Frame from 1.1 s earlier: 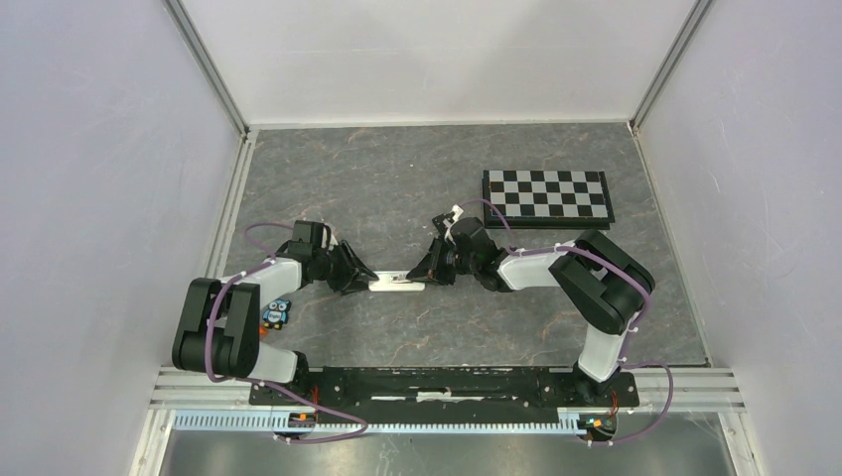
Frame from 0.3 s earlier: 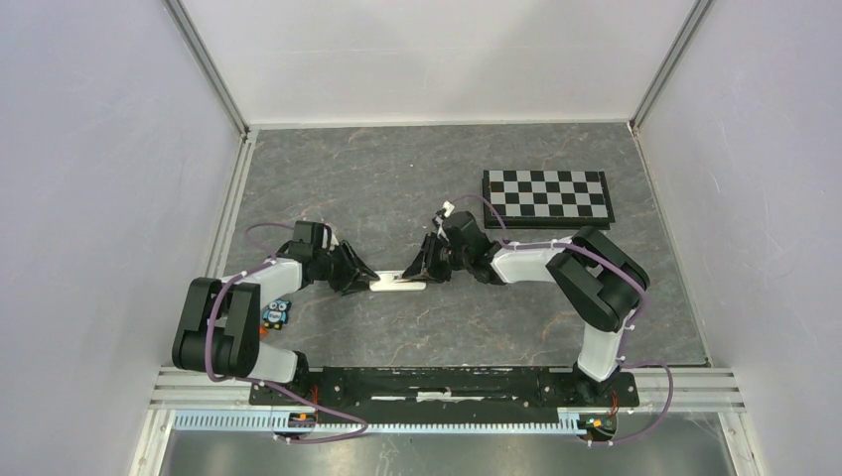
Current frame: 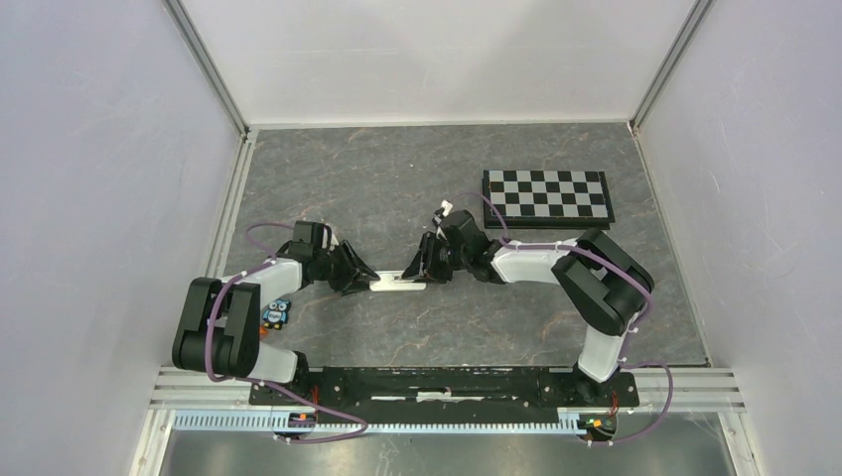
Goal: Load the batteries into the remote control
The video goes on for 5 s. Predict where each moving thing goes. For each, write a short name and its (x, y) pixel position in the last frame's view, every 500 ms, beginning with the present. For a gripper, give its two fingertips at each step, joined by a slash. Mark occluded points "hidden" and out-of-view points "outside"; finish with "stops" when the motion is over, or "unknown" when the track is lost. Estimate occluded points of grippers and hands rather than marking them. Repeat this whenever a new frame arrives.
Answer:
white remote control: (397, 280) (397, 280) (397, 280) (397, 280) (397, 280) (397, 280) (395, 271) hidden (420, 245) stops
robot's left gripper: (370, 286)/(378, 277) (369, 286)/(378, 277) (369, 286)/(378, 277) (369, 286)/(378, 277) (355, 278)/(376, 261) (315, 260)/(341, 237) (311, 263)/(336, 240) (308, 259)/(334, 236) (313, 265)/(338, 242) (289, 240)/(319, 221) (233, 244)/(270, 223)
robot's right gripper: (405, 276)/(413, 278) (416, 273)/(421, 275) (417, 271)/(417, 271) (413, 275)/(413, 275) (400, 261)/(417, 253) (403, 289)/(410, 261) (404, 276)/(408, 262) (420, 251)/(432, 243) (422, 257)/(448, 243) (515, 218)/(558, 216) (701, 194)/(751, 222)

